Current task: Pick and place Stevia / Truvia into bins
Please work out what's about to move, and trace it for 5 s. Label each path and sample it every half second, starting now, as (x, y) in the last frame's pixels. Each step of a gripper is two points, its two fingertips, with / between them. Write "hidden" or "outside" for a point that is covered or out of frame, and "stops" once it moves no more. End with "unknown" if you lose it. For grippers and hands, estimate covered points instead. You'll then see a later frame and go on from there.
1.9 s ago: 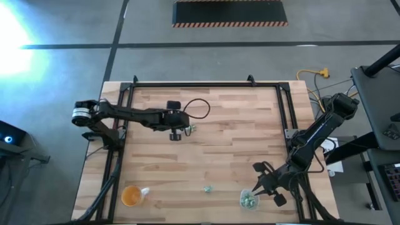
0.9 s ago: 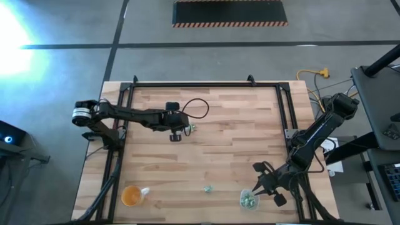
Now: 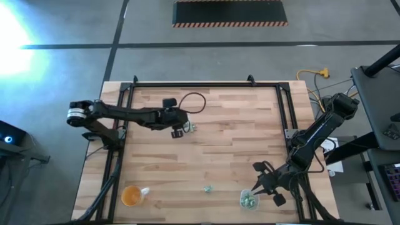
teal sweetener packet: (208, 189) (208, 189) (208, 189) (208, 189) (208, 189) (208, 189) (208, 189) (208, 189) (208, 188) (215, 188) (232, 196)
robot's left gripper: (181, 112)/(183, 118) (182, 117)/(183, 123) (183, 115)/(184, 121) (188, 127)/(188, 133) (185, 136)/(185, 142) stops
robot's right gripper: (253, 194)/(252, 191) (253, 194)/(252, 191) (253, 194)/(252, 191) (245, 195)/(244, 193) (226, 198)/(224, 196) (210, 197)/(209, 194) (210, 193)/(206, 186) (211, 193)/(208, 186) (210, 189)/(210, 189) (216, 188)/(216, 188) (234, 196)/(234, 196)

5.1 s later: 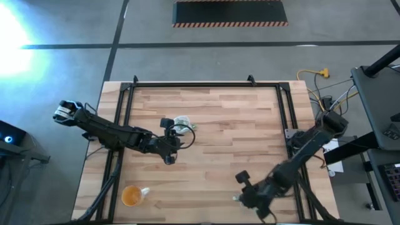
teal sweetener packet: (237, 198) (240, 198) (243, 198) (246, 198) stops
robot's left gripper: (183, 135)/(184, 141) (184, 135)/(184, 141) (184, 135)/(184, 141) (184, 135)/(184, 141) (184, 135)/(184, 141) (185, 135)/(185, 141) (196, 126)/(196, 132) (200, 117)/(200, 122) (198, 119)/(198, 124) (196, 119)/(197, 124) (195, 121)/(196, 126)
robot's right gripper: (238, 199)/(238, 199) (248, 205)/(248, 205) (250, 203)/(250, 203) (249, 200)/(249, 200) (249, 202)/(248, 199) (250, 202)/(248, 197) (243, 191)/(242, 188) stops

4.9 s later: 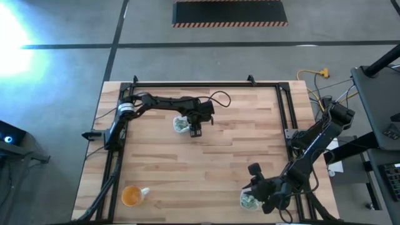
robot's left gripper: (196, 121)/(197, 126) (194, 121)/(194, 125) (191, 123)/(191, 125) (191, 120)/(192, 123) (187, 119)/(188, 124) (188, 121)/(189, 125) (188, 122)/(189, 127) (190, 124)/(190, 126) (193, 122)/(193, 122) (189, 116)/(189, 116) (176, 122)/(176, 122)

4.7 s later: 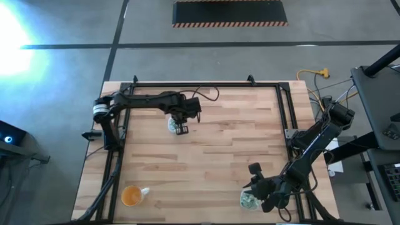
robot's left gripper: (182, 118)/(182, 118) (174, 122)/(174, 122) (177, 117)/(178, 121) (177, 113)/(178, 119) (177, 93)/(180, 99) (170, 94)/(172, 101) (165, 101)/(167, 107) (159, 109)/(161, 114) (156, 115)/(157, 121) (158, 119)/(159, 125) (158, 118)/(159, 124)
robot's right gripper: (244, 191)/(243, 188) (244, 191)/(243, 188) (244, 191)/(243, 189) (243, 193)/(242, 191) (241, 181)/(240, 178) (252, 154)/(252, 151) (257, 147)/(257, 144) (258, 154)/(257, 151) (257, 155)/(257, 152) (257, 155)/(257, 152) (265, 159)/(263, 156)

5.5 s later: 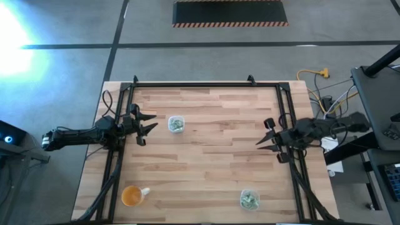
robot's right gripper: (257, 149)/(256, 146) (262, 147)/(261, 144) (263, 143)/(262, 140) (258, 141)/(257, 138) (255, 137)/(255, 134) (253, 133)/(253, 130) stops

